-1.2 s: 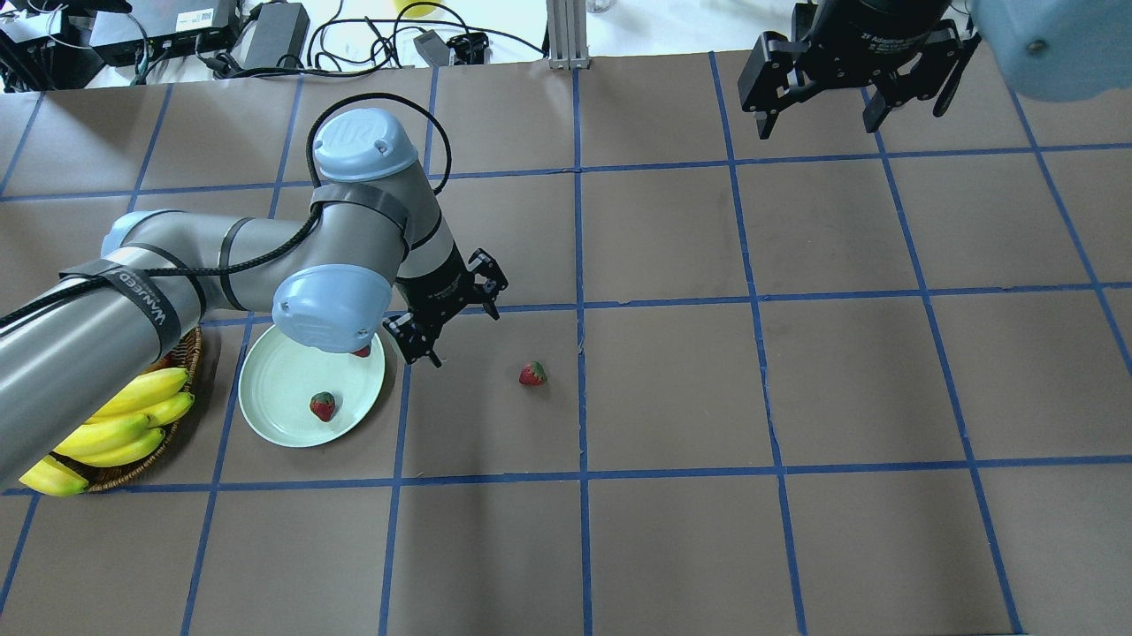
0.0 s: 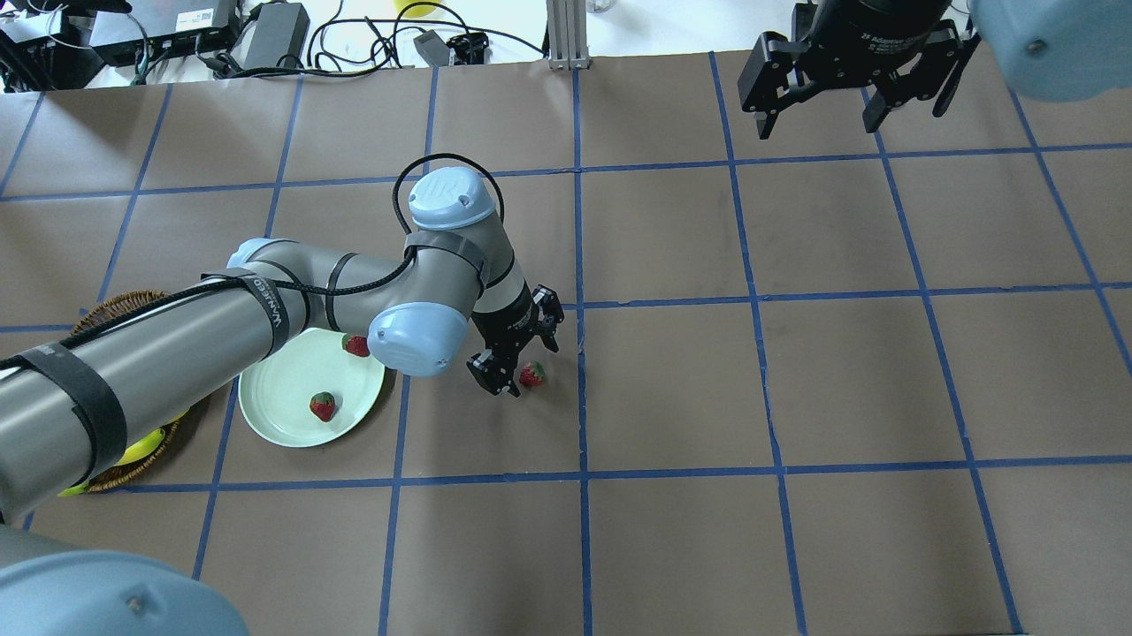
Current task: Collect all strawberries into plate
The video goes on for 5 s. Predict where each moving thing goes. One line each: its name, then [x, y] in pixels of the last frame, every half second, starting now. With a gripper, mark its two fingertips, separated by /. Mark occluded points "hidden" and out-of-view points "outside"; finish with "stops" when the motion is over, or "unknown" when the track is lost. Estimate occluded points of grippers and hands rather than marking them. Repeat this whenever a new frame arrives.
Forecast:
red strawberry: [532, 375] [506, 366] [480, 358] [460, 352] [383, 344] [327, 367] [314, 378] [311, 366] [301, 375] stops
robot's left gripper: [515, 390]/[550, 350] [527, 383]/[544, 364] [497, 367]/[514, 353] [421, 354]/[442, 343] [346, 353]/[371, 344] [316, 380]/[341, 372] [300, 382]/[324, 374] [303, 374]/[327, 366] [283, 373]/[340, 355] [260, 341]/[331, 321] [242, 272]/[322, 253]

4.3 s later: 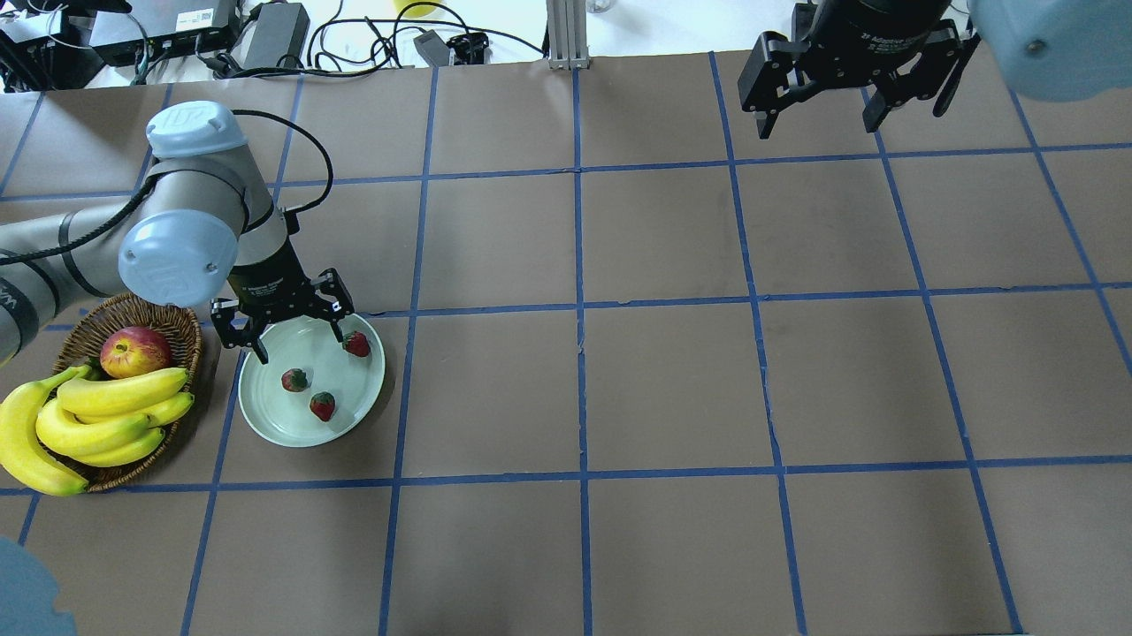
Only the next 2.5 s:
robot's left gripper: [270, 360]/[338, 340] [242, 297]/[320, 277] [248, 253]/[331, 236] [252, 235]/[340, 224] [233, 194]/[329, 189] [231, 206]/[328, 204]

